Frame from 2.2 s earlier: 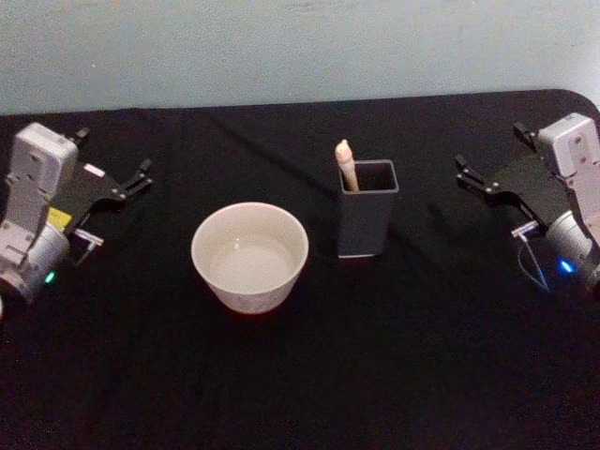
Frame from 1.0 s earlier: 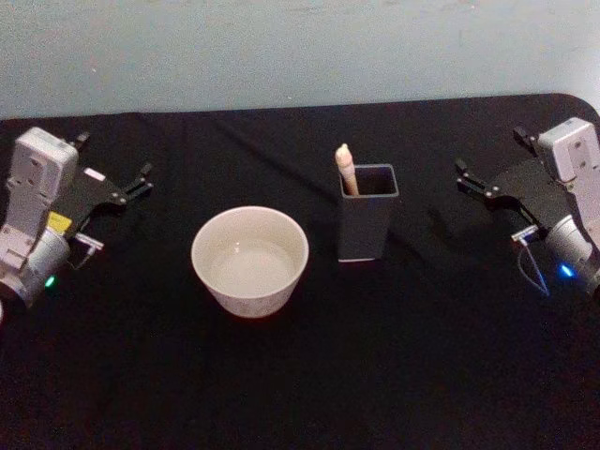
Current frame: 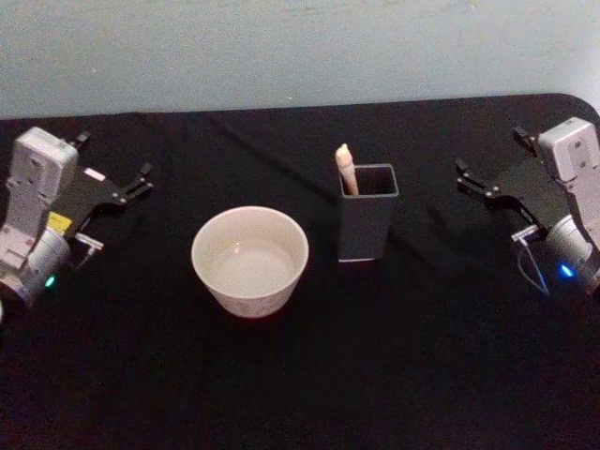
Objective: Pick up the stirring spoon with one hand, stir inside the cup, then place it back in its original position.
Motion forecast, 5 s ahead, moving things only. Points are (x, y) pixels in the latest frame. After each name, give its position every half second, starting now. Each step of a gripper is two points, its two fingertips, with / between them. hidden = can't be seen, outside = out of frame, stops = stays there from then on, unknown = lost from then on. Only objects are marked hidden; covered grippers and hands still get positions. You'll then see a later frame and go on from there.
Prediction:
spoon with ice-cream-shaped handle: (352, 192) (352, 190) (352, 188) (352, 188) (352, 188) (352, 188) (352, 188) (353, 190) (355, 188) (365, 153) (365, 101)
robot's right gripper: (461, 158)/(517, 127) (450, 146)/(504, 115) (412, 139)/(466, 106) (351, 173)/(398, 135) (329, 165)/(375, 129) (320, 165)/(365, 129) (323, 162)/(362, 131) (333, 154)/(352, 138) (339, 151)/(349, 142) (351, 118)/(363, 110) (374, 32)/(388, 24)

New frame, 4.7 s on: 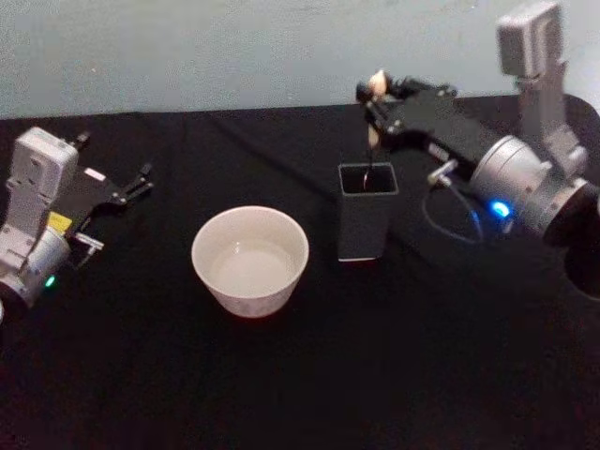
spoon with ice-cream-shaped handle: (372, 130) (361, 81) (288, 135) (254, 181) (251, 202) (261, 205) (269, 213) (251, 228) (236, 220) (254, 203) (246, 210)
robot's right gripper: (362, 86)/(375, 78) (362, 19)/(377, 10) (277, 75)/(290, 66) (244, 137)/(255, 126) (240, 163)/(250, 153) (248, 161)/(259, 152) (263, 168)/(274, 158) (239, 188)/(250, 177) (218, 177)/(229, 166) (242, 159)/(253, 150) (256, 179)/(267, 169)

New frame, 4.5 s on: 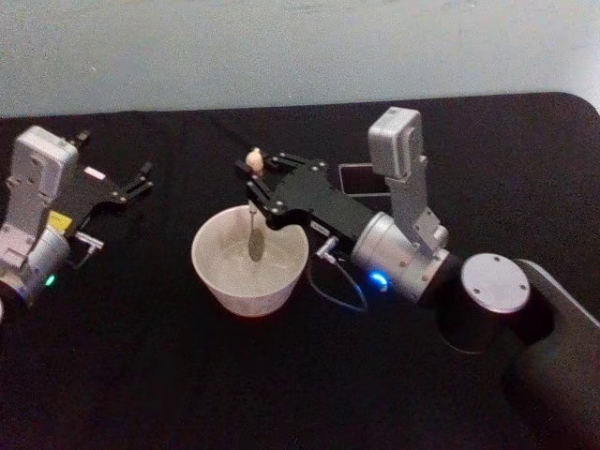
spoon with ice-cream-shaped handle: (254, 203) (246, 210) (237, 216) (239, 210) (261, 199) (264, 223) (246, 220) (241, 207) (254, 192) (271, 155) (325, 99)
robot's right gripper: (242, 159)/(253, 150) (256, 179)/(267, 169) (229, 187)/(240, 177) (224, 162)/(235, 153) (250, 153)/(261, 144) (258, 177)/(269, 167) (228, 187)/(239, 177) (222, 161)/(234, 152) (244, 154)/(256, 145) (255, 113)/(268, 104) (330, 27)/(345, 20)

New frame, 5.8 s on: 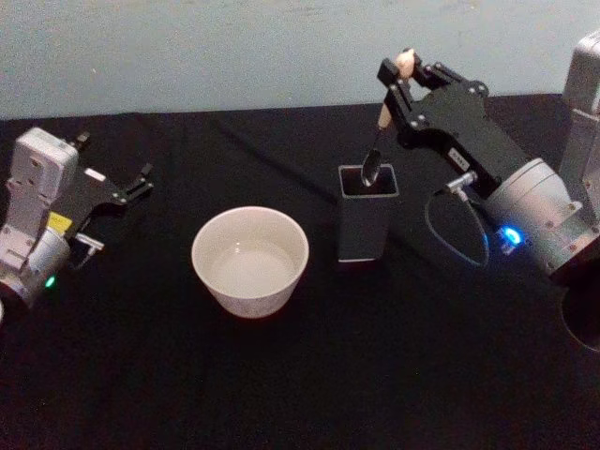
spoon with ice-cream-shaped handle: (386, 116) (381, 130) (371, 166) (365, 189) (365, 189) (349, 187) (352, 188) stops
robot's right gripper: (391, 57)/(406, 50) (382, 75)/(397, 68) (370, 115)/(384, 108) (362, 145)/(375, 138) (362, 145)/(375, 138) (351, 148)/(383, 131) (341, 155)/(395, 126) (388, 88)/(449, 68) (423, 150)/(481, 129) (416, 181)/(470, 157) (414, 184)/(467, 160)

